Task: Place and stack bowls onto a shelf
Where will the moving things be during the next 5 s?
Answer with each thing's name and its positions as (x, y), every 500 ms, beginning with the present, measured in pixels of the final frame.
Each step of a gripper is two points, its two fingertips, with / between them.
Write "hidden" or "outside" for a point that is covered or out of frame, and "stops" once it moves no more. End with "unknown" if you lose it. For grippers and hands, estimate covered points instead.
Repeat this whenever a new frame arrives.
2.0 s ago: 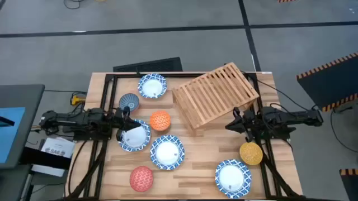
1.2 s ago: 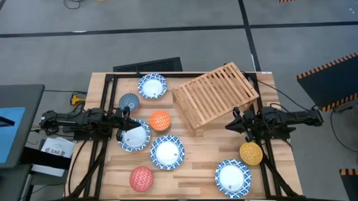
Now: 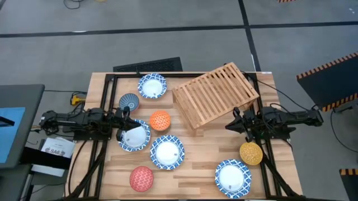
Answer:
robot's right gripper: (225, 128)/(225, 127) (225, 128)/(225, 127) (225, 128)/(225, 127) (241, 107)/(239, 106) (256, 103)/(254, 103) (243, 137)/(243, 136) (249, 158)/(253, 157) (240, 149)/(249, 149) (237, 149)/(245, 149) (240, 151)/(242, 151) (238, 152)/(239, 152)

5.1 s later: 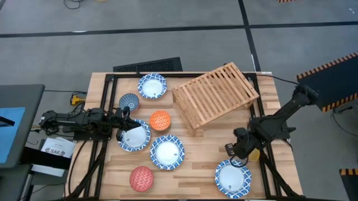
yellow patterned bowl: (249, 151) (239, 125) (235, 94) (236, 76) (238, 79) stops
robot's left gripper: (141, 126)/(141, 126) (141, 126)/(141, 126) (141, 126)/(141, 126) (141, 126)/(141, 126) (141, 126)/(141, 126) (141, 126)/(141, 126) (141, 126)/(141, 126) (141, 126)/(141, 126) (141, 126)/(141, 126) (134, 106)/(134, 106) (138, 95)/(139, 95)
robot's right gripper: (237, 153)/(237, 153) (225, 136)/(225, 136) (223, 89)/(223, 89) (227, 82)/(227, 81) (228, 85)/(229, 85) (227, 85)/(229, 84) (227, 85)/(232, 83) (225, 82)/(233, 78) (210, 107)/(213, 102) (199, 119)/(200, 112) (198, 112)/(198, 105)

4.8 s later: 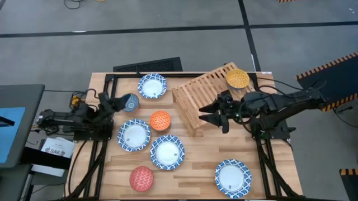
white dish with blue patterned rim: (152, 86) (152, 86) (152, 86) (152, 86) (152, 86) (148, 79) (157, 70) (188, 87) (196, 90) (200, 93) (200, 94)
robot's left gripper: (131, 95)/(131, 95) (139, 97)/(144, 98) (148, 101)/(151, 106) (151, 94)/(152, 100) (150, 95)/(151, 101) (145, 95)/(145, 96) (154, 79)/(154, 79) (181, 103)/(181, 103) (189, 106)/(189, 106) (191, 102)/(190, 105) (193, 99)/(190, 106)
robot's right gripper: (199, 117)/(199, 110) (197, 110)/(198, 103) (198, 110)/(198, 103) (197, 109)/(198, 103) (197, 109)/(198, 103) (197, 109)/(198, 102) (198, 103)/(198, 96) (216, 84)/(213, 76) (219, 83)/(216, 75) (217, 84)/(214, 76) (216, 85)/(214, 77)

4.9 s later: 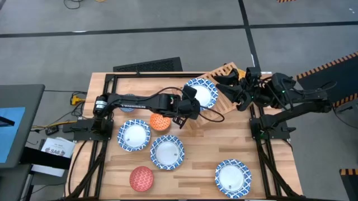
blue striped bowl: (128, 103) (128, 103) (128, 103) (128, 103) (128, 103) (128, 103) (128, 103) (128, 103) (138, 99) (148, 95) (163, 121)
robot's left gripper: (193, 100)/(190, 106) (181, 101)/(181, 110) (168, 97)/(169, 107) (155, 101)/(155, 110) (151, 92)/(154, 98) (128, 100)/(134, 103) (132, 104)/(138, 107) (134, 107)/(138, 111) (139, 103)/(139, 103) (151, 108)/(151, 108) (165, 134)/(165, 134)
robot's right gripper: (216, 85)/(214, 77) (215, 86)/(212, 79) (212, 89)/(211, 81) (211, 90)/(210, 82) (211, 90)/(210, 82) (206, 93)/(206, 85) (206, 93)/(206, 85) (206, 93)/(206, 85) (206, 93)/(206, 85) (202, 106)/(201, 99) (194, 127)/(195, 120)

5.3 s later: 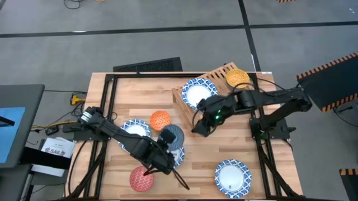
blue striped bowl: (172, 137) (178, 152) (180, 155) (182, 153) (183, 150) (180, 151) (184, 146) (186, 147) (188, 147) (189, 148) (192, 148)
robot's left gripper: (166, 147)/(166, 147) (169, 160)/(169, 160) (171, 162)/(171, 162) (173, 160)/(173, 160) (174, 158)/(174, 158) (172, 158)/(172, 158) (177, 157)/(177, 157) (179, 158)/(179, 158) (179, 156)/(179, 156) (181, 156)/(181, 156) (185, 154)/(184, 155)
robot's right gripper: (191, 133)/(195, 128) (191, 150)/(198, 146) (189, 152)/(195, 148) (191, 153)/(195, 149) (194, 148)/(194, 148) (201, 147)/(201, 145) (205, 158)/(200, 149) (203, 151)/(196, 143) (204, 151)/(196, 145) (206, 150)/(200, 146) (208, 153)/(206, 152)

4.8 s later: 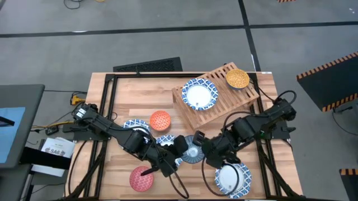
blue striped bowl: (191, 149) (194, 146) (200, 134) (213, 108) (225, 92) (236, 78) (239, 74) (238, 76) stops
robot's left gripper: (183, 155)/(183, 155) (189, 148)/(185, 152) (187, 145)/(183, 150) (160, 114)/(161, 122) (155, 115)/(156, 122) (154, 115)/(156, 122) (152, 108)/(155, 116) stops
robot's right gripper: (207, 152)/(205, 151) (207, 152)/(206, 152) (208, 150)/(207, 149) (217, 125)/(217, 124) (232, 79)/(232, 78) (235, 78)/(235, 77) (232, 80)/(232, 80) (228, 82)/(229, 82) (228, 82)/(230, 80) (225, 81)/(230, 76) (223, 79)/(224, 77)

